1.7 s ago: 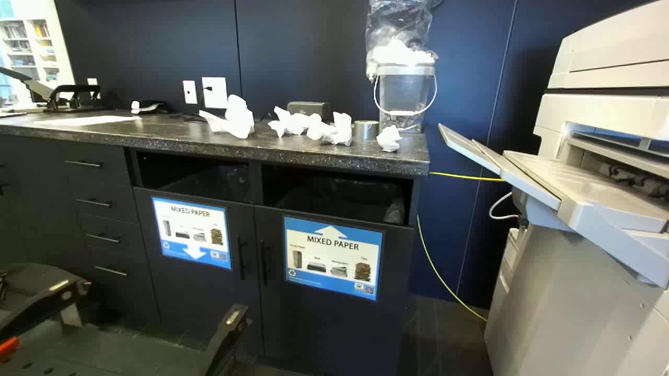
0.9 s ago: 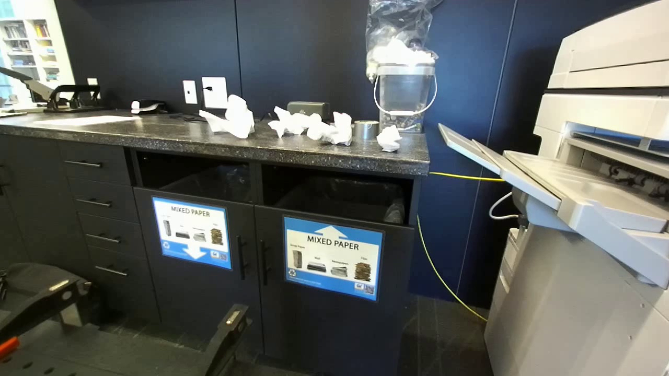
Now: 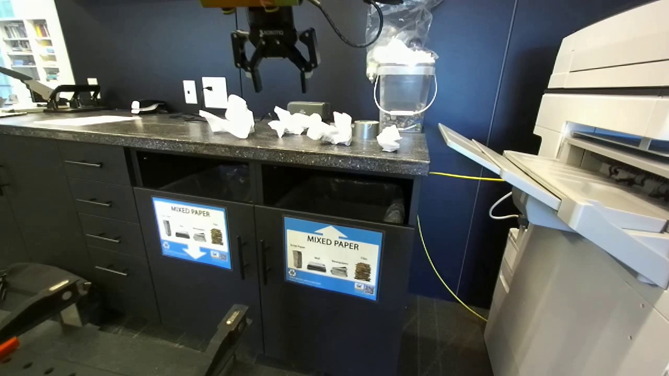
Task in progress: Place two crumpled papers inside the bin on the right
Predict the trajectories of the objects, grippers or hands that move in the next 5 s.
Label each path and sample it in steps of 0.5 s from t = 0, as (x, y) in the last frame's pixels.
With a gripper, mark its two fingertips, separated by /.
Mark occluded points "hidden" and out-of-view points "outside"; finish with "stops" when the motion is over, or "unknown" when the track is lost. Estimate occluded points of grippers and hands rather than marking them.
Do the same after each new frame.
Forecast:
gripper: (306, 92)/(263, 92) (344, 102)/(307, 103) (378, 100)/(343, 102) (402, 121)/(367, 124) (411, 131)/(377, 133) (409, 142)/(375, 142) (410, 145)/(376, 144) (409, 143)/(375, 142) (407, 144)/(375, 143) (398, 147)/(384, 146) (396, 146)/(386, 145)

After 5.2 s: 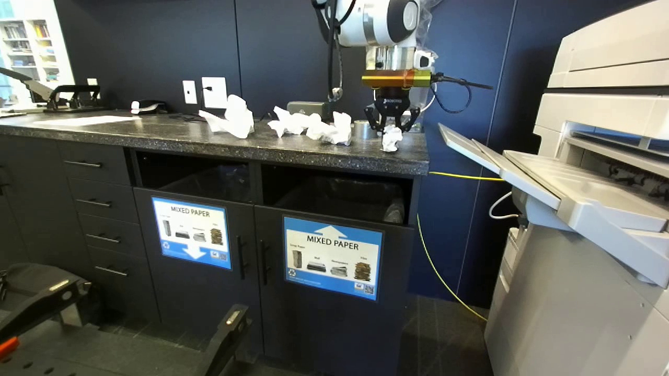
small crumpled white paper: (392, 138) (375, 138) (339, 133) (291, 170) (268, 207) (261, 234) (261, 257) (269, 248) (276, 240) hidden hidden
gripper: (395, 146)/(385, 146) (381, 146)/(370, 146) (344, 145)/(333, 144) (296, 180)/(283, 177) (274, 214)/(260, 212) (265, 241)/(251, 239) (262, 264)/(249, 264) (269, 249)/(257, 250) (280, 235)/(270, 235) (279, 233)/(270, 232) (286, 207)/(277, 205)

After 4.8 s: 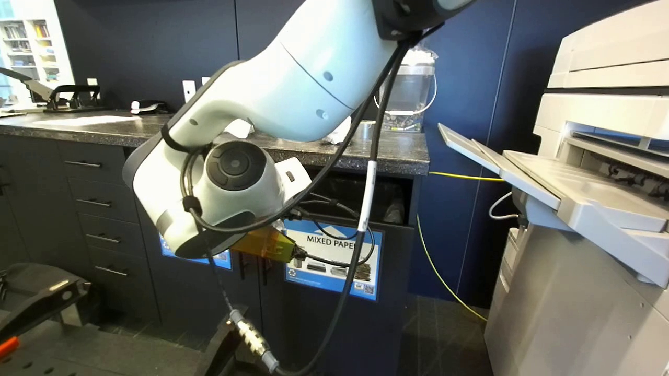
gripper: (282, 214)/(273, 212) (302, 201)/(294, 198) (319, 199)/(312, 196) (325, 199)/(319, 195) (329, 199)/(323, 196) (336, 201)/(321, 194) (339, 203)/(314, 194) (338, 195)/(312, 190) (334, 188)/(307, 188) (307, 188)/(279, 192) (296, 162)/(266, 167)

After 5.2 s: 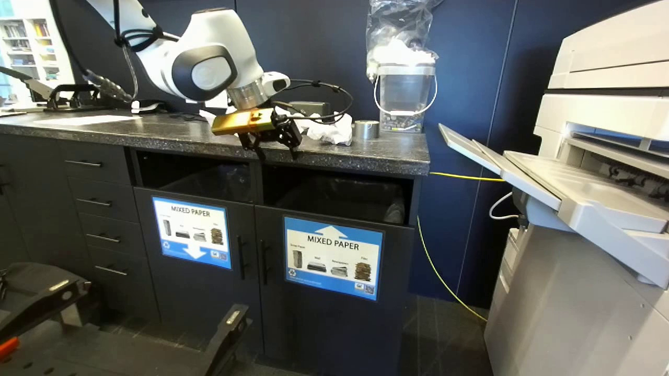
gripper: (295, 157)/(265, 160) (295, 149)/(265, 153) (296, 141)/(265, 147) (325, 75)/(297, 78) (342, 83)/(315, 87) (357, 109)/(329, 112) (367, 119)/(338, 121) (365, 128)/(336, 127) (360, 137)/(331, 134) (358, 137)/(330, 134) (351, 138)/(336, 136)

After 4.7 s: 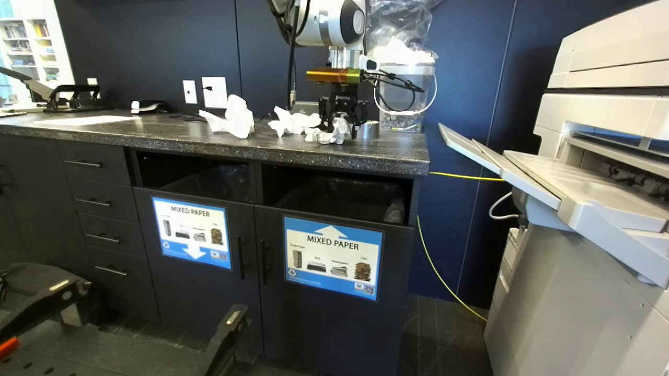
long crumpled white paper: (328, 133) (329, 133) (331, 134) (332, 129) (321, 122) (287, 127) (263, 171) (247, 211) (254, 223) (266, 225) (279, 233)
gripper: (355, 138)/(332, 135) (347, 138)/(340, 137) (345, 140)/(342, 139) (352, 137)/(348, 136) (342, 126)/(338, 126) (310, 139)/(305, 138) (272, 196)/(266, 194) (265, 219)/(259, 218) (272, 224)/(267, 223) (283, 220)/(279, 219) (301, 223)/(296, 223)

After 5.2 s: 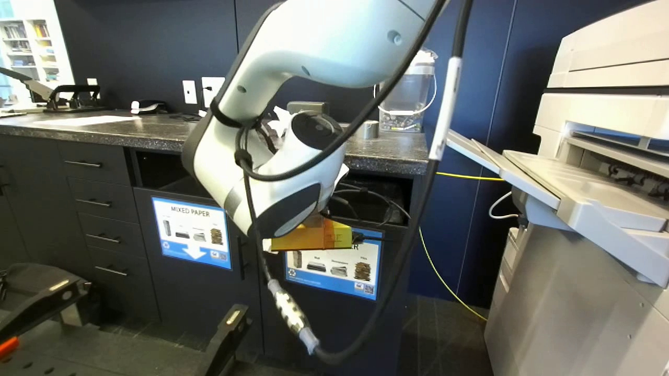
gripper: (299, 227)/(294, 227) (299, 213)/(295, 212) (305, 201)/(302, 200) (313, 202)/(309, 202) (318, 199)/(315, 198) (322, 197)/(319, 196) (317, 199)/(315, 198) (315, 196)/(312, 195) (322, 200)/(305, 192) (325, 200)/(299, 192) (332, 197)/(304, 192)

